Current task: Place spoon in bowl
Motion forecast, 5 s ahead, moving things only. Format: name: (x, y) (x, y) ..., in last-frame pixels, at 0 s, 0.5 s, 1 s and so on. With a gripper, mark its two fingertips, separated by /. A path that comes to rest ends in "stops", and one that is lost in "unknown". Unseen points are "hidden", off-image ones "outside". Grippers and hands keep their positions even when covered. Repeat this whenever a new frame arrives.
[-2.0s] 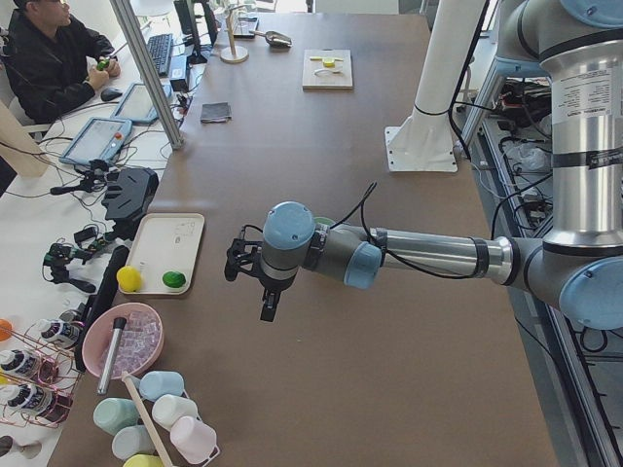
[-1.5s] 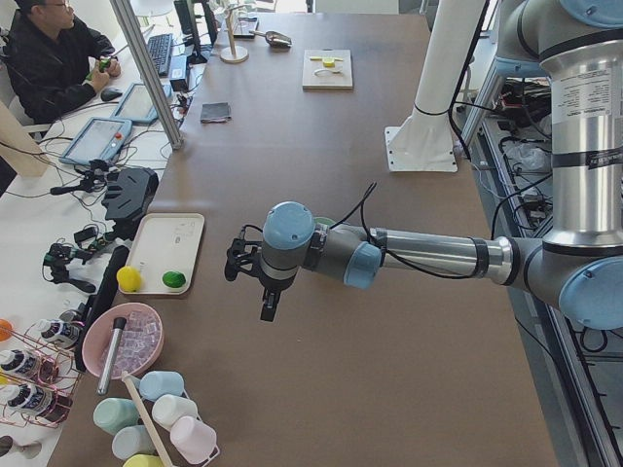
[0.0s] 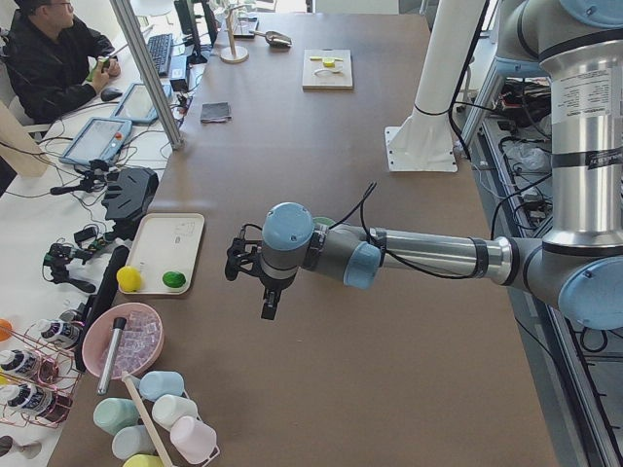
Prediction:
robot's left gripper: (268, 311)/(275, 277) (267, 308)/(275, 275) (261, 298)/(270, 265) (259, 264)/(268, 232) (275, 253)/(280, 224) (289, 255)/(294, 229) (306, 258)/(312, 233) (317, 263)/(322, 240) (321, 255)/(321, 253) (313, 234)/(313, 232) (295, 190)/(295, 189)
robot's right gripper: (309, 15)/(311, 8) (309, 15)/(311, 8) (308, 15)/(310, 8) (308, 16)/(310, 8) (308, 16)/(310, 9) (307, 17)/(309, 10) (307, 17)/(309, 10) (307, 17)/(309, 10) (306, 17)/(308, 10) (300, 26)/(303, 20) (301, 49)/(303, 42)

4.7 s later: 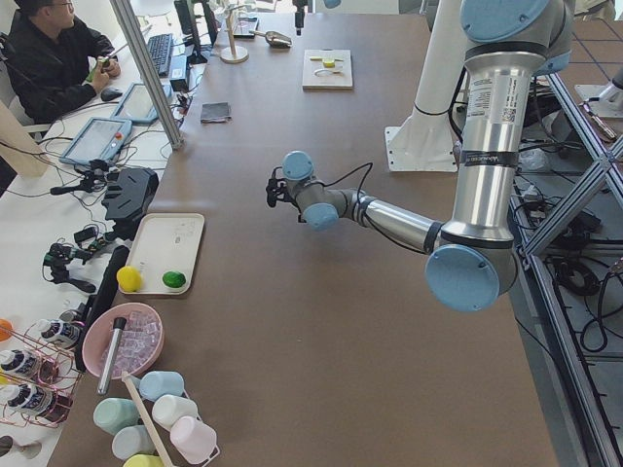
robot's left gripper: (306, 216)/(306, 215) (292, 173)/(292, 172) (298, 155)/(298, 154) (301, 153)/(301, 152) (302, 156)/(302, 154) (300, 157)/(299, 141) (293, 160)/(293, 142) (289, 160)/(291, 143) stops
robot's right gripper: (299, 37)/(302, 30) (304, 56)/(306, 48) (309, 63)/(310, 55) (311, 64)/(311, 57) (312, 69)/(313, 61) (315, 69)/(315, 61) (317, 71)/(317, 61) (319, 73)/(319, 64) (322, 76)/(322, 69) stops

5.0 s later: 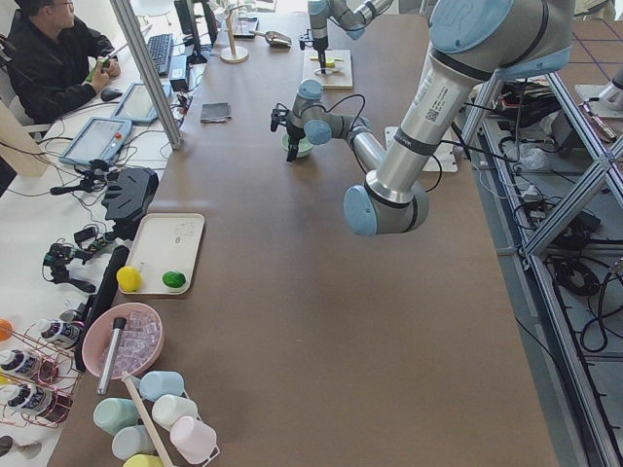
white spoon: (329, 71) (327, 68) (315, 70) (303, 71) hidden hidden hidden hidden hidden hidden hidden
robot's left gripper: (289, 161)/(290, 144) (288, 161)/(290, 144) (275, 161)/(278, 143) (257, 178)/(264, 161) (252, 199)/(259, 183) (249, 204)/(256, 187) (249, 206)/(255, 189) (249, 207)/(255, 190) (250, 211)/(257, 194) (252, 216)/(258, 198) (245, 219)/(253, 200)
robot's right gripper: (323, 76)/(323, 73) (321, 74)/(320, 72) (306, 70)/(306, 68) (294, 75)/(294, 74) (279, 96)/(280, 94) (272, 117)/(272, 115) (276, 128)/(276, 126) (281, 136)/(281, 134) (281, 139)/(281, 137) (280, 140)/(280, 133) (281, 116)/(281, 106)

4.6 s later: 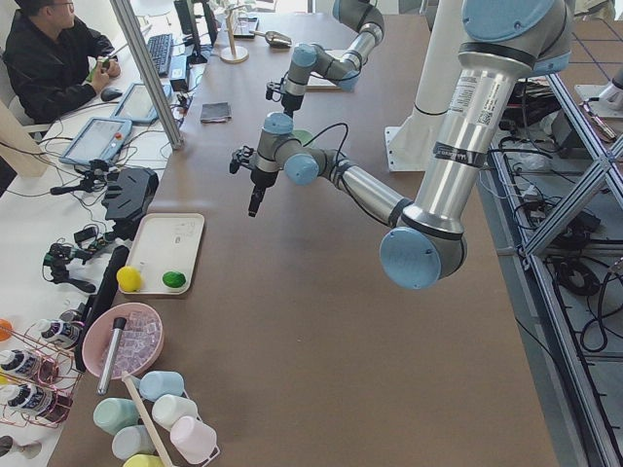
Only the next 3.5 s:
robot's left gripper: (251, 216)/(258, 198) (243, 224)/(251, 204) (230, 272)/(244, 248) (236, 317)/(249, 288) (253, 335)/(263, 303) (262, 337)/(271, 304) stops
robot's right gripper: (279, 138)/(280, 130) (283, 108)/(284, 97) (300, 62)/(299, 51) (297, 35)/(295, 24) (305, 20)/(303, 11) (309, 16)/(310, 9) stops

